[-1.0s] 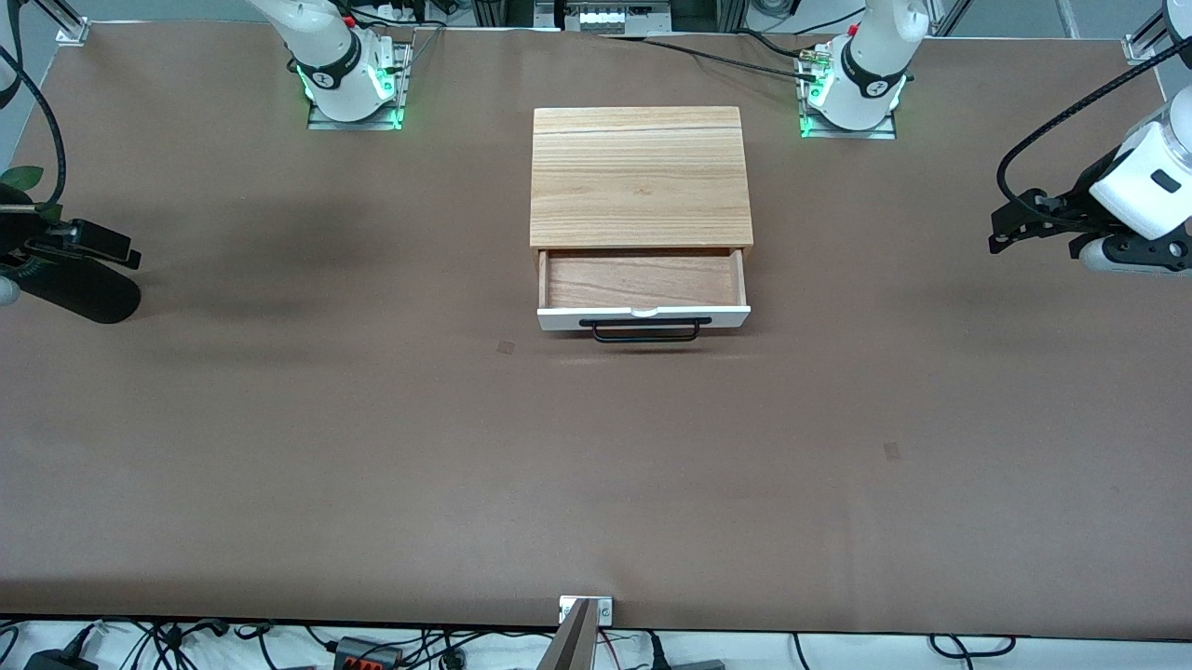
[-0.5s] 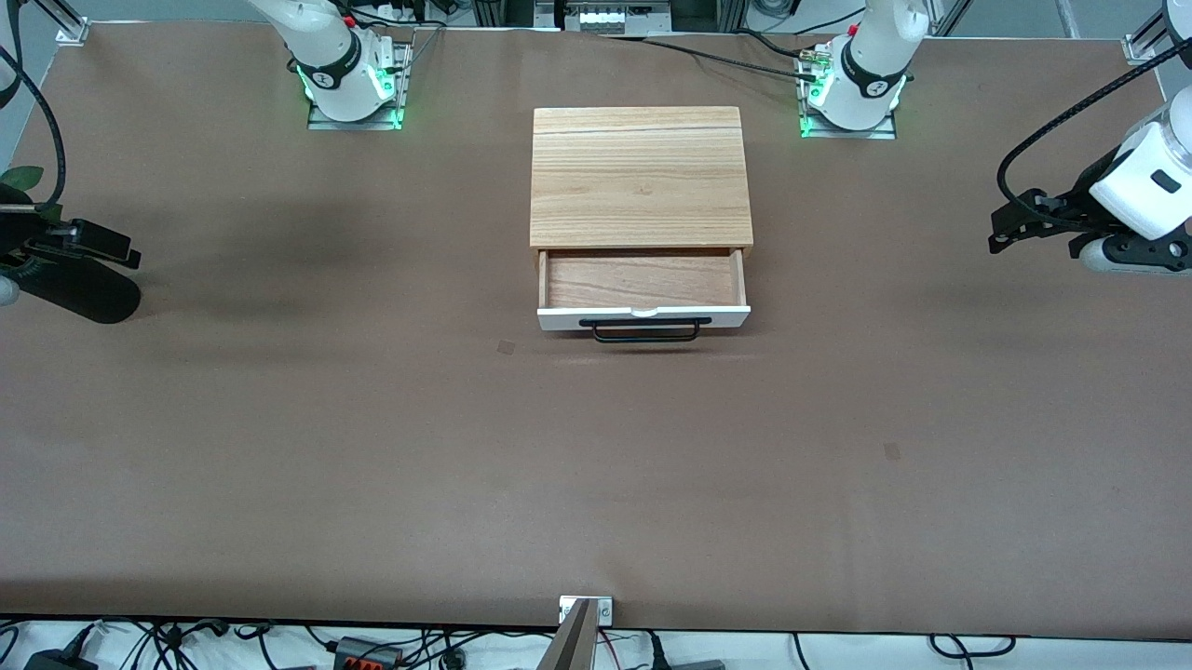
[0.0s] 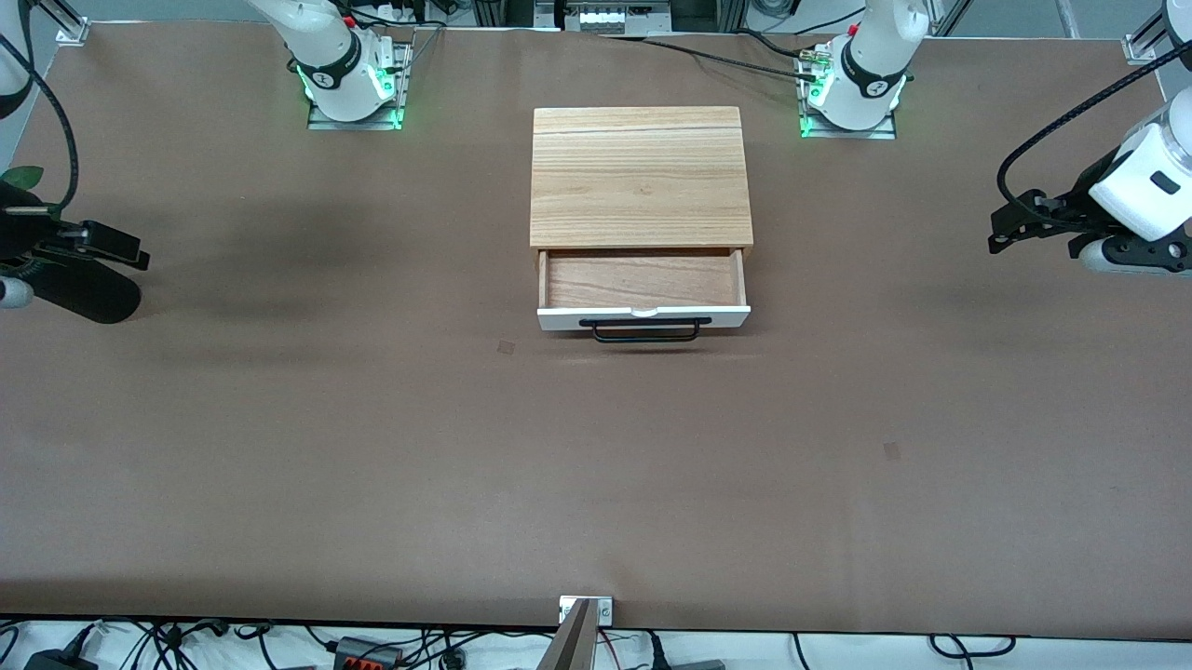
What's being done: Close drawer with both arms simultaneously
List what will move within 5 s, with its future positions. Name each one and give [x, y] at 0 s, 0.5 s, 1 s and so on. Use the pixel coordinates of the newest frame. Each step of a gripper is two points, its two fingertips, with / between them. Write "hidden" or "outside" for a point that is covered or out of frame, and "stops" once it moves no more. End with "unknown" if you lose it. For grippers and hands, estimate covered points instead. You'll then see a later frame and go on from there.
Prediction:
white-fronted wooden drawer with black handle: [643, 292] [643, 292] [643, 292] [643, 292] [643, 292] [643, 292] [643, 289] [643, 282] [643, 273] [643, 269] [641, 257]
robot's left gripper: [992, 247]/[1066, 251] [919, 280]/[983, 289] [789, 354]/[840, 365] [705, 371]/[749, 380] [690, 353]/[734, 360] [691, 348]/[735, 356] [681, 336]/[723, 343] [672, 322]/[713, 328] [664, 300]/[706, 305] [664, 293]/[706, 298] [662, 268]/[703, 275]
robot's right gripper: [75, 260]/[143, 264] [151, 293]/[211, 292] [290, 321]/[335, 320] [440, 339]/[484, 339] [479, 340]/[523, 337] [508, 349]/[551, 346] [517, 319]/[561, 315] [515, 301]/[558, 296] [531, 288]/[574, 282] [534, 283]/[577, 276] [516, 298]/[558, 294]

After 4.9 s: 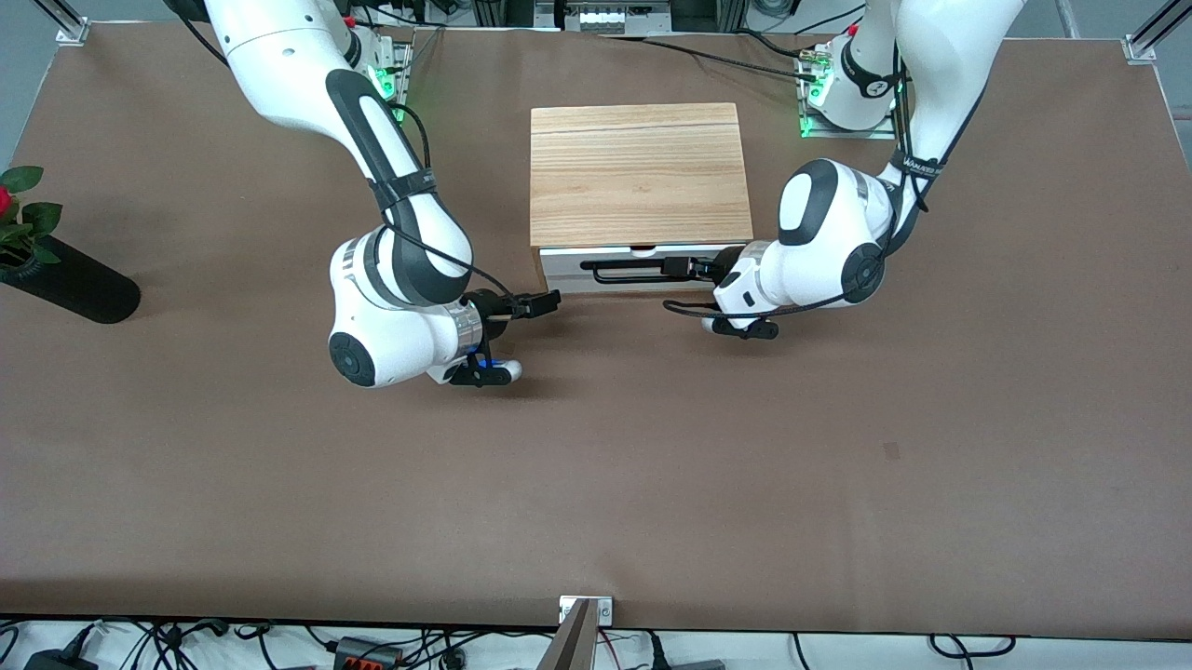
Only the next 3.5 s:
robot's left gripper: [661, 269]/[703, 275] [662, 258]/[704, 265] [662, 254]/[705, 262] [707, 255]/[755, 271] [853, 282]/[921, 297] [962, 274]/[1034, 276] [976, 265]/[1048, 266] [985, 264]/[1057, 265]
robot's right gripper: [515, 299]/[558, 295] [530, 271]/[573, 264] [521, 277]/[564, 272] [400, 334]/[448, 337] [225, 345]/[279, 362] [65, 283]/[132, 309] [84, 249]/[154, 255] [89, 221]/[159, 224]

